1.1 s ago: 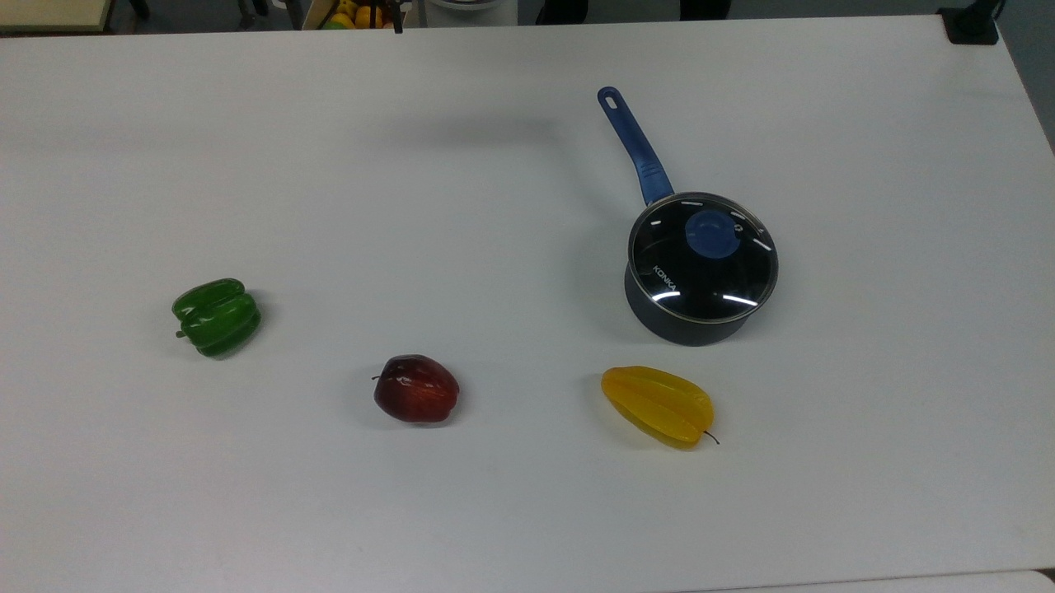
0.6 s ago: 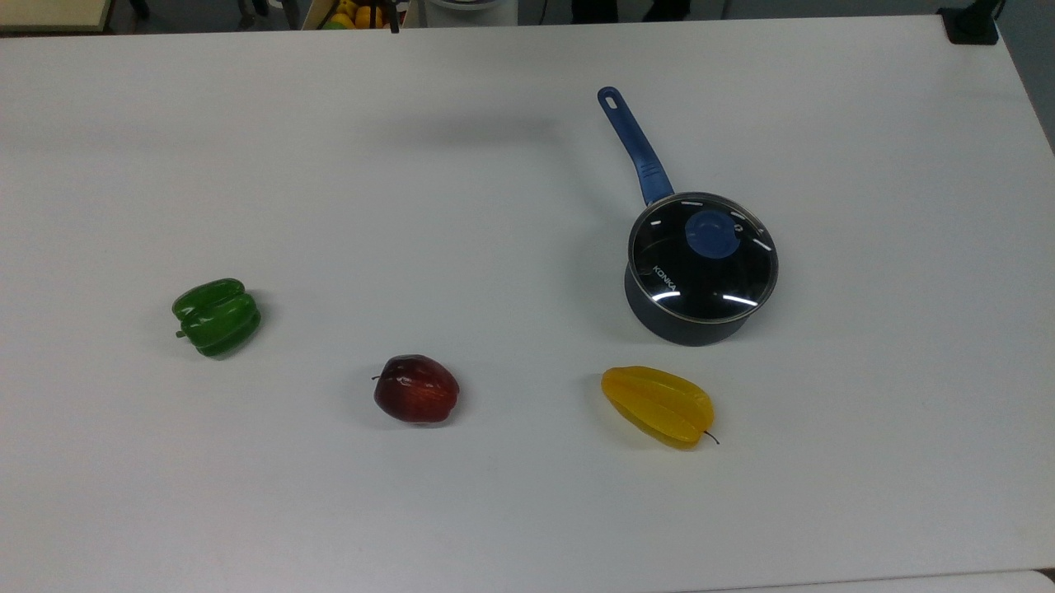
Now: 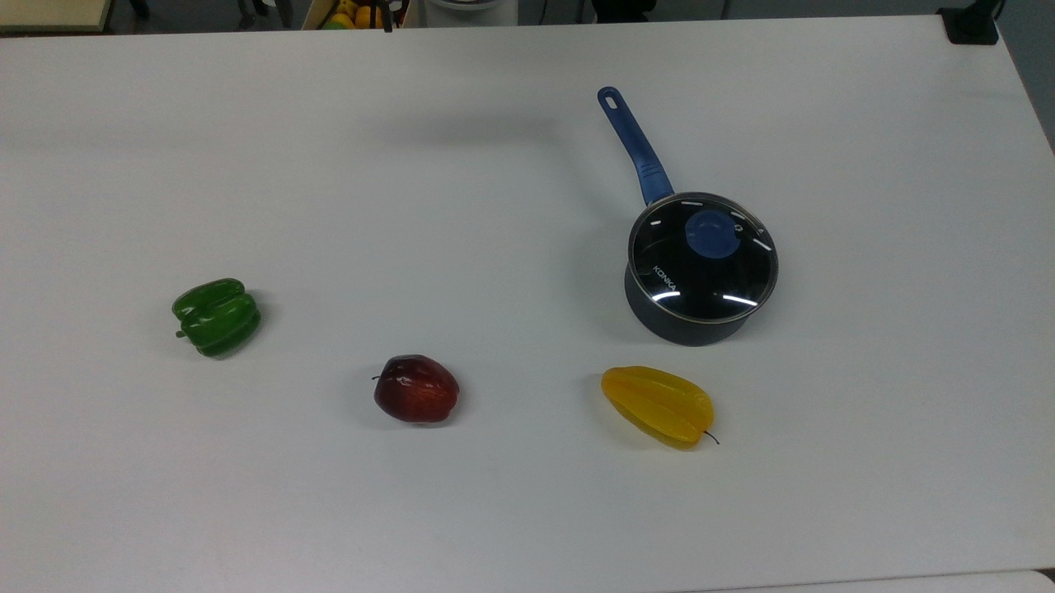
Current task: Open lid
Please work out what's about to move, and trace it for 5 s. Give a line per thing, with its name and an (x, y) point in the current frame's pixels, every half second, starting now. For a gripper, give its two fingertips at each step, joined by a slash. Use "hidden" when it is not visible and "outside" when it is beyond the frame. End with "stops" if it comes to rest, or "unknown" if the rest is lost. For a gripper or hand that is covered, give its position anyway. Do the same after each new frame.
gripper: (291, 24)/(383, 28) (292, 24)/(384, 28) (291, 24)/(383, 28) (281, 22)/(374, 27) (281, 22)/(373, 27) (281, 22)/(373, 27) (281, 22)/(373, 27) (280, 22)/(372, 27) (292, 26)/(383, 29) (441, 65)/(530, 54) (606, 157)/(689, 143)

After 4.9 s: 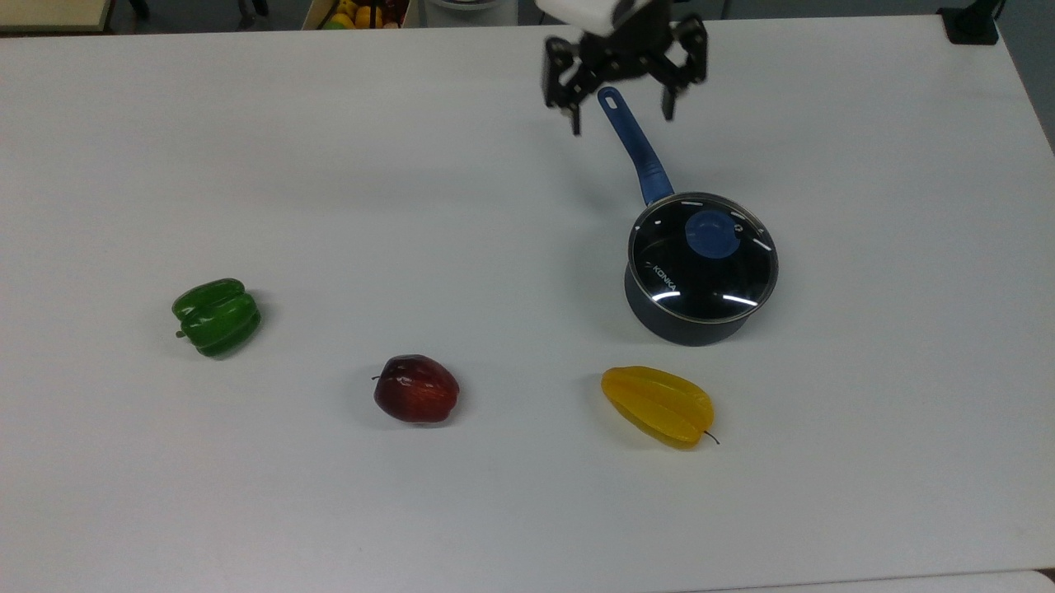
glass lid with blue knob: (702, 257) (702, 257) (702, 257) (702, 257) (701, 259) (702, 259) (705, 259) (687, 251) (573, 253) (440, 248) (396, 260)
gripper: (578, 127)/(662, 114) (650, 215)/(729, 201) (669, 231)/(745, 218) (670, 235)/(739, 225) (683, 234)/(743, 224) (688, 234)/(742, 225) (691, 235)/(739, 227) (688, 226)/(737, 219) (574, 229)/(627, 230) (403, 214)/(451, 225) (372, 229)/(417, 241)

